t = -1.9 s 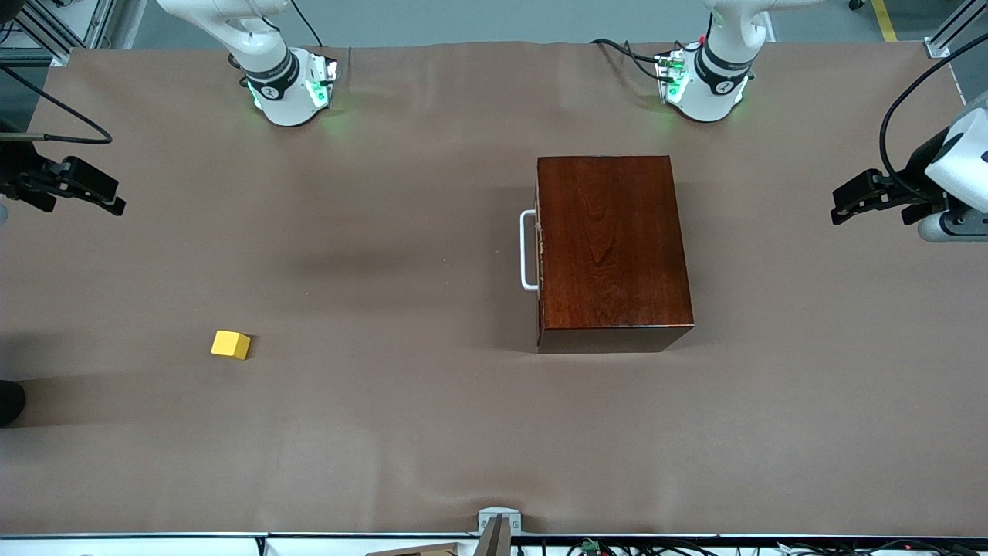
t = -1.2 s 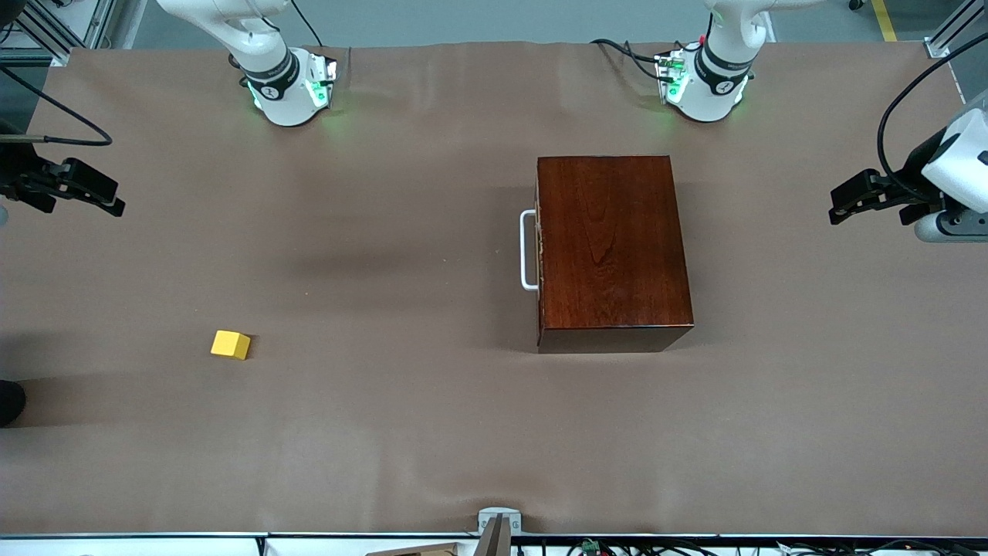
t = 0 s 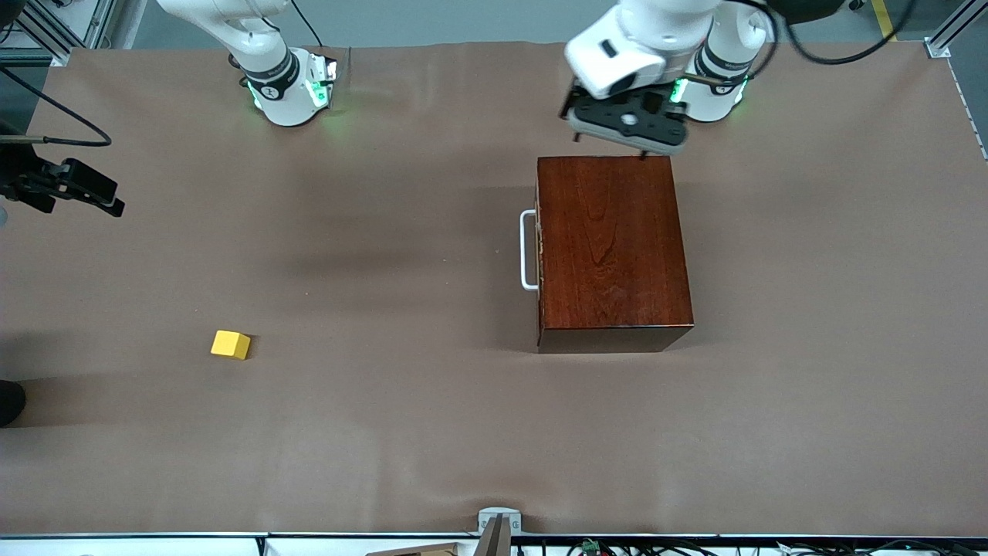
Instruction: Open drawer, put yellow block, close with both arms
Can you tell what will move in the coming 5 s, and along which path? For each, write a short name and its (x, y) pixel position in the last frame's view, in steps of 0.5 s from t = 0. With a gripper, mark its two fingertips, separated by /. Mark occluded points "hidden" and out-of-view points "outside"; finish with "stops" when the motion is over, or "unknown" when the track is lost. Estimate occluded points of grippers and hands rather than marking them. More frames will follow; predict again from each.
wooden drawer with white handle: (602, 253) (602, 253) (602, 253) (602, 253) (602, 253) (602, 253) (602, 253) (599, 253) (589, 253) (571, 253) (556, 253)
robot's left gripper: (577, 138)/(637, 155) (512, 158)/(570, 165) (466, 207)/(518, 208) (473, 237)/(518, 237) (473, 240)/(516, 240) (483, 247)/(526, 246) (483, 248)/(525, 248) (476, 253)/(519, 253) (467, 258)/(511, 256) (454, 259)/(497, 257) (433, 250)/(476, 252)
robot's right gripper: (56, 208)/(120, 211) (56, 208)/(120, 211) (76, 234)/(137, 238) (96, 271)/(154, 275) (134, 296)/(188, 298) (171, 308)/(222, 308) (192, 328)/(240, 328) (189, 351)/(233, 355) (198, 347)/(238, 351) (207, 340)/(247, 345) (216, 339)/(244, 342)

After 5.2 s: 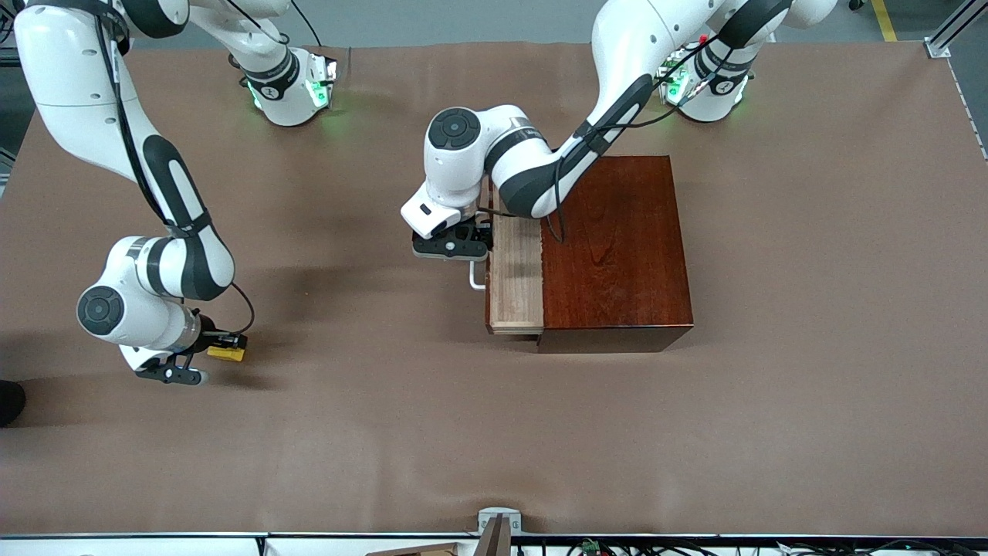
yellow block: (225, 349) (213, 364) (209, 360) (211, 358) (249, 341) (288, 322) (335, 300) (429, 269) (487, 262) (503, 260) (506, 258)
wooden drawer with white handle: (551, 253) (534, 253) (528, 253) stops
robot's left gripper: (430, 249)/(473, 252) (412, 244)/(456, 249) (409, 244)/(453, 249) (403, 242)/(447, 247) (393, 232)/(440, 235) (509, 247)/(565, 243) (678, 243)/(741, 247) (774, 214)/(842, 219) (835, 198)/(904, 203) (842, 201)/(906, 200) (841, 204)/(904, 200)
robot's right gripper: (218, 340)/(240, 344) (203, 358)/(227, 360) (199, 354)/(224, 354) (201, 352)/(229, 350) (222, 345)/(251, 337) (255, 333)/(282, 316) (312, 304)/(335, 281) (415, 277)/(431, 250) (482, 273)/(488, 248) (492, 272)/(494, 248) (499, 273)/(501, 242)

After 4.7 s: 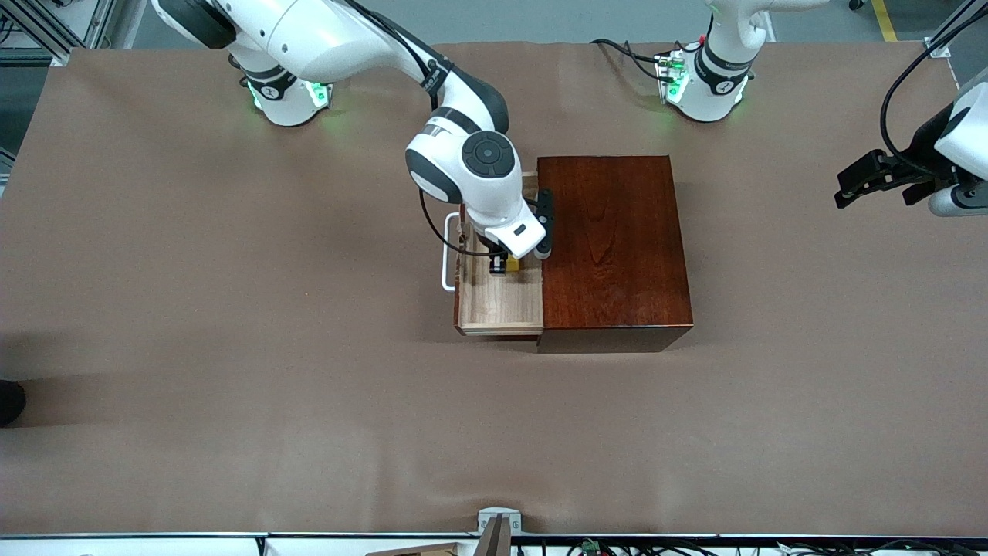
robot's left gripper: (841, 203)/(904, 200) (841, 204)/(904, 201) (841, 204)/(904, 201) (838, 204)/(901, 201) (813, 203)/(878, 203) (684, 169)/(747, 185) (553, 127)/(603, 159) (454, 162)/(477, 209) (434, 206)/(443, 249) (439, 225)/(439, 265) (445, 228)/(446, 268)
robot's right gripper: (500, 268)/(501, 245) (498, 279)/(501, 239) (485, 278)/(498, 237) (423, 269)/(459, 234) (295, 287)/(346, 258) (170, 260)/(233, 245) (70, 221)/(140, 223) (55, 186)/(118, 192) (57, 180)/(121, 184) (54, 182)/(119, 187) (46, 183)/(109, 189)

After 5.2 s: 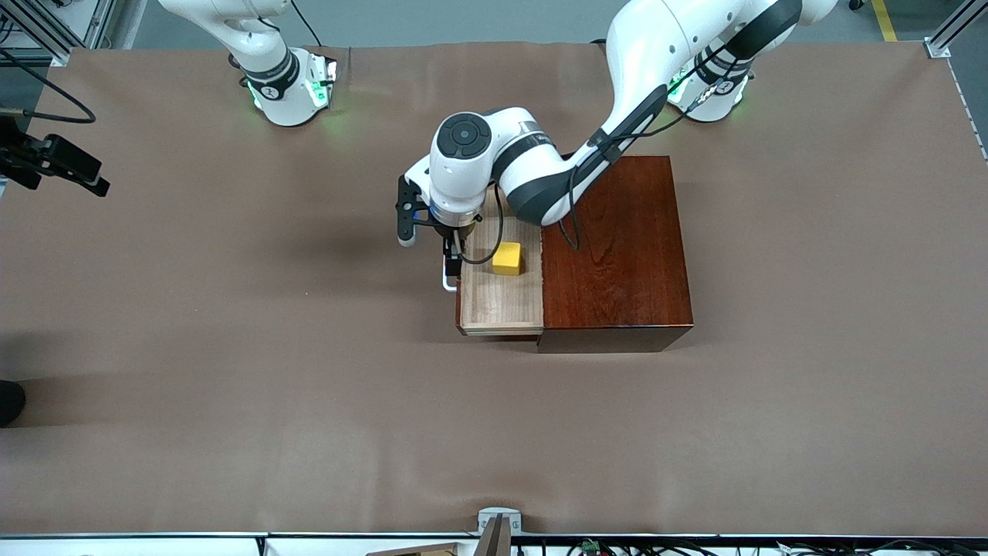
yellow block: (506, 258) (521, 258) (539, 258) hidden hidden hidden hidden hidden hidden hidden hidden
wooden drawer with white handle: (525, 253) (539, 253) (565, 253) (598, 253) stops
robot's left gripper: (448, 229)/(450, 270) (466, 231)/(466, 271) (494, 230)/(495, 271) (529, 231)/(533, 272) (531, 232)/(536, 273) (492, 228)/(522, 259) (574, 214)/(635, 224) (724, 217)/(789, 210) (825, 220)/(889, 210) (849, 227)/(915, 223) (853, 218)/(918, 214)
robot's right gripper: (43, 185)/(106, 192) (66, 208)/(129, 212) (59, 207)/(122, 211) stops

